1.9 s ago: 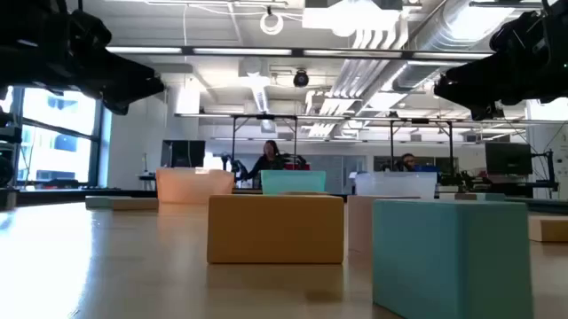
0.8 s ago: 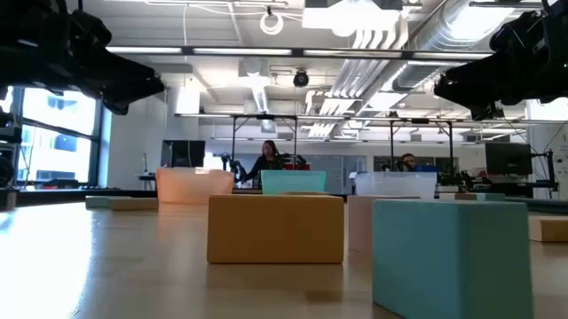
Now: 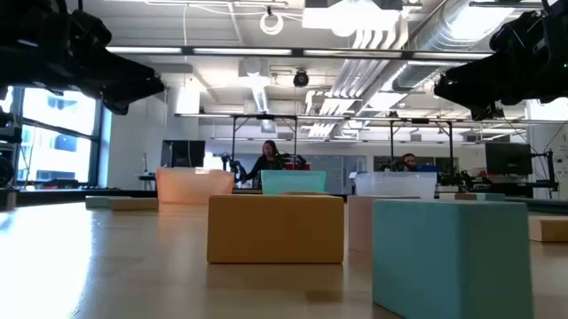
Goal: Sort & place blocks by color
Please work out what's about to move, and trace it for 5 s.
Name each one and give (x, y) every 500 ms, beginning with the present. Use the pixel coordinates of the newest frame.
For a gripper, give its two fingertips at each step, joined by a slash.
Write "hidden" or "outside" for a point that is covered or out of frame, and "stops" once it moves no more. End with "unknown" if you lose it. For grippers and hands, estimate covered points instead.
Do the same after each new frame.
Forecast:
robot's right gripper: (444, 79)/(434, 93) (444, 79)/(434, 93) (444, 79)/(434, 93) (444, 79)/(434, 93) (444, 79)/(434, 93) (444, 79)/(434, 93) (444, 79)/(434, 93) (444, 77)/(435, 94) (437, 59)/(433, 79) (434, 7)/(434, 26) (423, 12)/(432, 27)

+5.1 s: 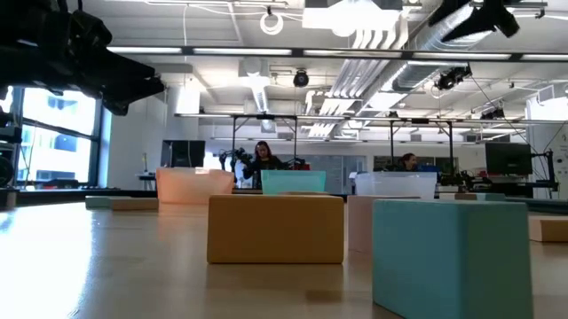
pink block: (466, 199) (466, 199) (466, 199) (466, 199) (466, 199) (466, 199) (466, 199) (469, 199) (422, 169) (399, 158) (391, 165)
robot's left gripper: (164, 87)/(155, 74) (164, 87)/(155, 74) (163, 91)/(155, 79) (164, 92)/(157, 80) (164, 93)/(158, 81) (164, 93)/(158, 81) (163, 98)/(157, 86) (164, 100)/(161, 89) (165, 92)/(162, 84) (165, 92)/(164, 86) (166, 80)/(166, 70)
robot's right gripper: (428, 31)/(440, 45) (446, 92)/(468, 98) (453, 138)/(473, 137) (477, 143)/(492, 136) (464, 158)/(485, 157) (445, 180)/(470, 182) (448, 201)/(474, 200) (450, 210)/(461, 209) (401, 172)/(410, 174) (372, 143)/(380, 144) (383, 173)/(391, 174)

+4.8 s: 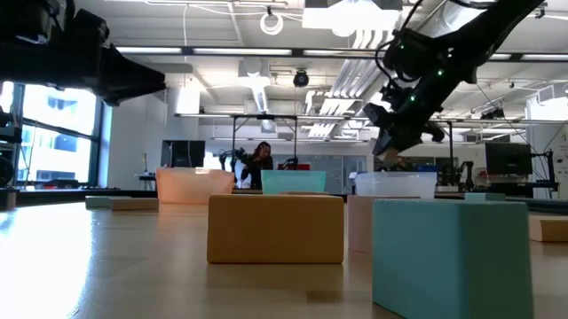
pink block: (389, 156) (393, 178) hidden hidden hidden hidden hidden hidden hidden hidden hidden
robot's left gripper: (166, 85)/(165, 78) (166, 80)/(166, 69) (183, 63)/(184, 55) (225, 87)/(228, 85) (255, 118)/(260, 116) (257, 173)/(261, 176) (258, 200)/(262, 205) (259, 208)/(262, 210) (259, 194)/(260, 194) (248, 144)/(248, 144) (187, 141)/(190, 143)
robot's right gripper: (376, 156)/(384, 158) (383, 176)/(391, 177) (379, 168)/(394, 169) (372, 121)/(385, 127) (368, 96)/(380, 105) (367, 95)/(378, 104) (368, 97)/(379, 106) (368, 98)/(379, 107) (364, 86)/(372, 102) (396, 92)/(400, 112) (438, 73)/(432, 100)

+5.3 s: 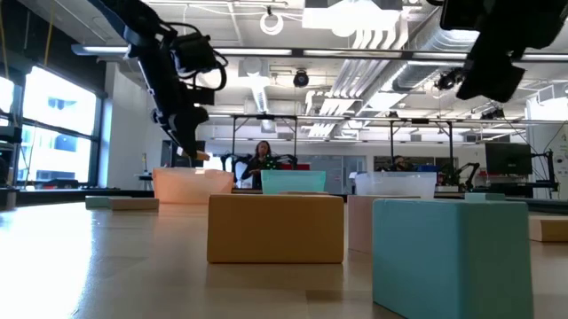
flat teal block: (543, 206) (543, 206) (543, 206) (543, 206) (543, 206) (543, 206) (543, 206) (507, 162) (470, 119) (359, 113) (311, 94)
robot's left gripper: (189, 153)/(192, 155) (191, 169)/(195, 170) (195, 163)/(203, 165) (208, 145)/(213, 147) (206, 144)/(212, 146) (206, 144)/(212, 146) (206, 144)/(212, 146) (207, 144)/(212, 147) (211, 126)/(214, 127) (185, 129)/(186, 129) (166, 143)/(166, 144)
robot's right gripper: (472, 63)/(461, 97) (521, 103)/(505, 136) (517, 75)/(498, 112) (560, 13)/(515, 55) outside outside outside outside (458, 124)/(457, 125) (343, 115)/(348, 116) (304, 94)/(310, 95)

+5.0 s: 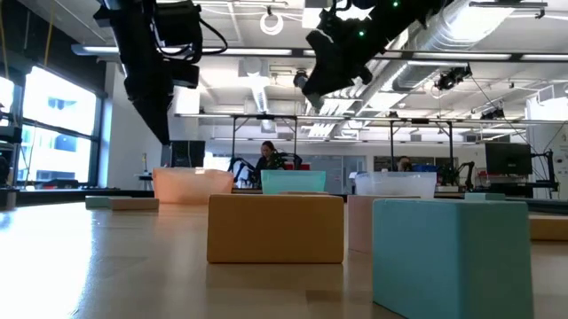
flat teal block: (311, 94) (302, 129) (301, 152) (301, 169) (301, 169) hidden hidden hidden hidden hidden hidden
robot's left gripper: (166, 143)/(166, 144) (173, 142)/(172, 143) (168, 143)/(168, 143) (199, 132)/(198, 131) (244, 97)/(243, 97) (245, 96)/(244, 97) (235, 103)/(238, 104) (219, 116)/(221, 119) (218, 117)/(222, 118) stops
robot's right gripper: (304, 94)/(310, 95) (295, 131)/(301, 131) (296, 166)/(302, 166) (295, 166)/(302, 168) (294, 166)/(301, 168) (291, 162)/(303, 167) (284, 118)/(292, 129) (303, 134)/(300, 141) (317, 136)/(301, 137) (320, 172)/(300, 170) (322, 204)/(302, 200)

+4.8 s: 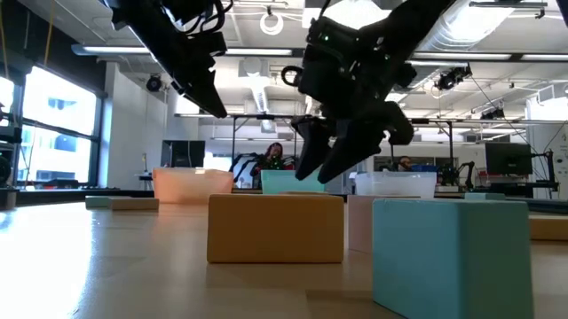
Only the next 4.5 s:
small orange block: (315, 203) (319, 203) (322, 203) (317, 184) (309, 116) hidden hidden hidden hidden hidden
robot's left gripper: (221, 115)/(225, 116) (221, 115)/(226, 115) (221, 115)/(225, 115) (221, 115)/(226, 115) (243, 96)/(247, 94) (271, 51)/(274, 35) outside outside outside outside
robot's right gripper: (321, 184)/(300, 181) (326, 216)/(305, 211) (331, 218)/(313, 214) (321, 203)/(313, 201) (299, 122)/(294, 124) (306, 16)/(303, 20) outside outside outside outside

